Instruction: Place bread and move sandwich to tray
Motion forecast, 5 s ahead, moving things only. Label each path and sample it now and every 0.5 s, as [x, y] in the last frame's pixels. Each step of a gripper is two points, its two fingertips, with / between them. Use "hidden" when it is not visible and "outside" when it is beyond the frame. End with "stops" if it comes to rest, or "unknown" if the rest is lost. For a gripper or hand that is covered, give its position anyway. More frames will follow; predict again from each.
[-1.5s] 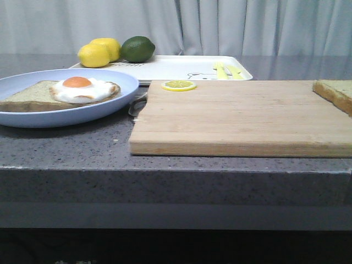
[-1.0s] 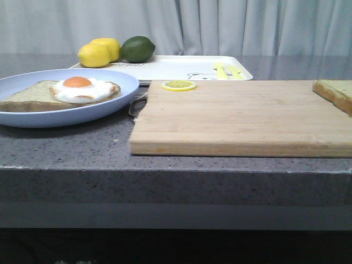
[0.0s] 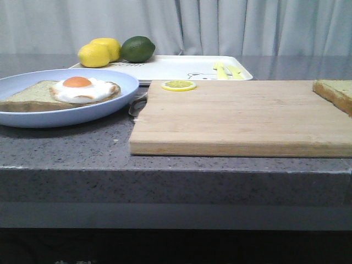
bread slice: [345, 95] [345, 95] [345, 95] [345, 95] [345, 95] [345, 95] [345, 95] [346, 92] [345, 80] [338, 75] [182, 22]

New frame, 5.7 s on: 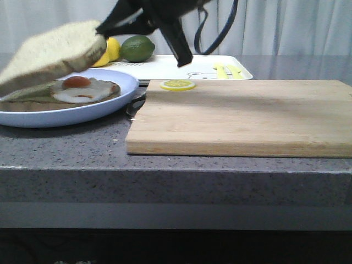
bread slice: [49, 57] [54, 77] [54, 78] [54, 78] [54, 78] [54, 78] [54, 78] [54, 78] [54, 78] [49, 75] [44, 72]
light blue plate: [55, 99] [55, 99] [55, 99] [55, 99] [55, 99] [55, 99] [55, 99] [55, 99] [55, 99] [51, 97] [46, 95]
bread slice: [54, 98] [54, 98] [54, 98] [54, 98] [54, 98] [54, 98] [54, 98] [54, 98] [54, 98] [50, 97] [46, 96]
fried egg: [84, 90] [84, 90] [84, 90] [84, 90] [84, 90] [84, 90] [84, 90] [84, 90] [84, 90] [78, 89] [72, 88]
robot's right gripper: [118, 24]/[118, 26] [119, 55]/[126, 66] [159, 2]/[176, 26] outside outside outside stops

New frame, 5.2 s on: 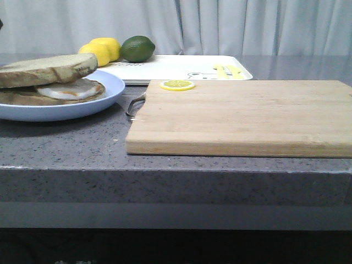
bread slice: [41, 70] [86, 36] [131, 33] [151, 45] [152, 49] [153, 50] stops
light blue plate: [44, 94] [88, 55] [133, 49] [152, 59] [153, 63] [154, 64] stops
bread slice: [44, 95] [87, 58] [132, 52] [153, 61] [154, 64] stops
fried egg: [69, 88] [112, 55] [153, 48] [170, 56] [171, 60] stops
robot's left gripper: outside [21, 6]/[23, 6] [94, 37]/[95, 36] [106, 57]/[107, 56] [102, 54]/[114, 43] [100, 10]/[101, 10] outside [41, 36]/[41, 36] outside outside outside

